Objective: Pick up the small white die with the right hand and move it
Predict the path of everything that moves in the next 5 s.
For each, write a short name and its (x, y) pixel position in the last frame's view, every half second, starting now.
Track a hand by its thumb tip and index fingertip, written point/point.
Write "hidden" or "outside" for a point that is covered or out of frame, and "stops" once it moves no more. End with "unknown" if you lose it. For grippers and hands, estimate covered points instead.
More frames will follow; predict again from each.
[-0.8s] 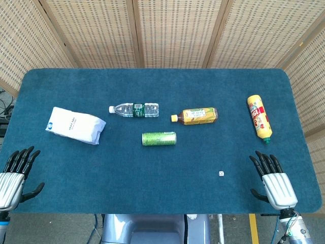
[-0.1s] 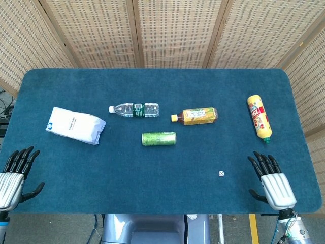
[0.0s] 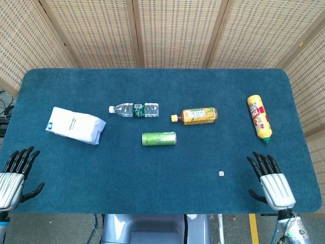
right robot hand: (249, 191)/(247, 157) (236, 186)/(232, 162) (224, 182)/(219, 166) (218, 182)/(214, 168) (219, 180)/(216, 168) (221, 179)/(219, 168) (222, 178)/(220, 169) stops

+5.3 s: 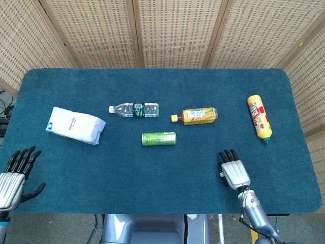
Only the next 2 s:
small white die: (222, 174) (221, 169) (223, 149) (226, 141) (211, 166)
right robot hand: (222, 177)/(221, 171) (222, 172)/(220, 166) (223, 153)/(222, 146) (228, 144)/(227, 135) (233, 147)/(232, 135)

